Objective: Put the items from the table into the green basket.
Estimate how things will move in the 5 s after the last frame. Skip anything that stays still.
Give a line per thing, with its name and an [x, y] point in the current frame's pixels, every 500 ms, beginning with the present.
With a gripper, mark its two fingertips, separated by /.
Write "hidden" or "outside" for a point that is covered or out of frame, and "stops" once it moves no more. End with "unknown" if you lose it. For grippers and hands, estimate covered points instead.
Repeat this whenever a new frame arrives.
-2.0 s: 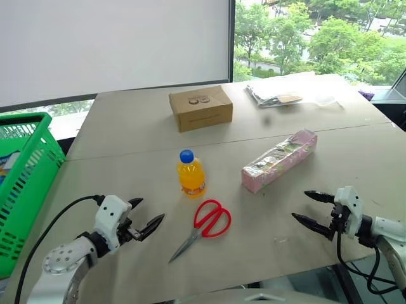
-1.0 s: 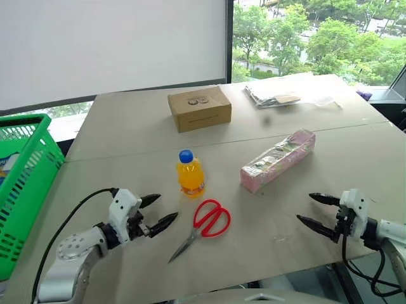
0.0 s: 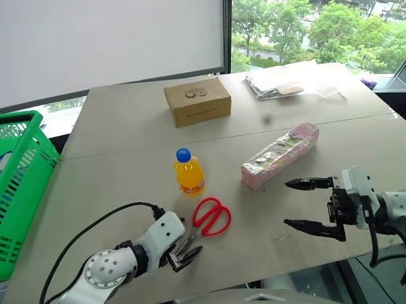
red-handled scissors: [204, 225] [200, 222] [174, 239] [140, 218] [101, 127] [108, 131] [114, 134] [119, 138] [119, 140] stops
orange soda bottle with blue cap: [189, 173] [187, 174] [176, 163] [185, 164] [189, 165] [187, 166] [185, 167] [183, 168] [183, 167] [183, 165] [171, 160]
long pink package: [280, 156] [280, 155] [282, 154] [287, 156] [287, 157] [284, 157] [280, 158] [277, 158] [275, 159] stops
left gripper: [185, 220]/[202, 246] [186, 232]/[192, 236] [162, 253]/[168, 257] [134, 234]/[140, 236] [101, 142]/[107, 142] [114, 135]/[125, 139] [127, 128]/[144, 136] [134, 132]/[155, 145] [152, 141]/[173, 155] [169, 151]/[191, 164] [167, 153]/[190, 163]
right gripper: [285, 184]/[284, 221] [280, 187]/[281, 225] [276, 182]/[276, 217] [271, 179]/[271, 212] [263, 154]/[257, 186] [268, 148]/[259, 177] [274, 143]/[261, 169] [278, 141]/[263, 164] [274, 150]/[261, 175] [269, 159]/[258, 185] [263, 163]/[254, 191]

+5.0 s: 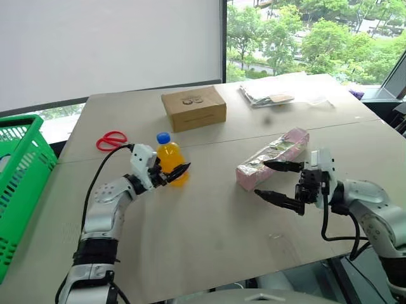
red-handled scissors: [119, 142] [119, 141] [132, 134] [136, 133] [126, 138] [108, 149] [98, 155] [98, 155] [99, 156] [106, 151] [124, 142]
orange soda bottle with blue cap: [171, 160] [5, 92] hidden hidden hidden hidden hidden hidden hidden hidden hidden
long pink package: [273, 159] [274, 160] [284, 163] [286, 165] [280, 163] [265, 159] [256, 156] [254, 155] [252, 153] [246, 143] hidden
left gripper: [167, 153]/[190, 163] [2, 67]/[9, 79] outside outside [213, 114]/[230, 130] [240, 141]/[253, 159] [244, 154]/[255, 170] [243, 153]/[252, 166] [243, 153]/[248, 161] [237, 146]/[241, 150] outside
right gripper: [263, 163]/[254, 191] [237, 116]/[226, 149] [223, 111]/[213, 146] [228, 112]/[219, 145] [260, 133]/[248, 159] [293, 160]/[276, 181] [300, 172]/[282, 192] [298, 171]/[280, 190] [297, 169]/[279, 189] [282, 157]/[265, 179] [248, 136]/[235, 164]

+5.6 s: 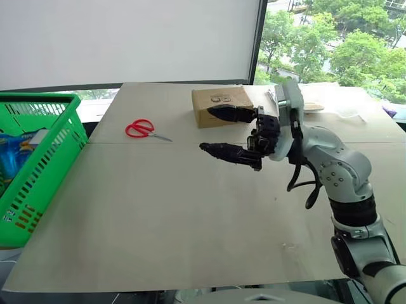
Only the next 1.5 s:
right gripper: [207, 110]/[199, 146] [208, 109]/[198, 144] [230, 124]/[218, 151] [262, 146]/[247, 163]

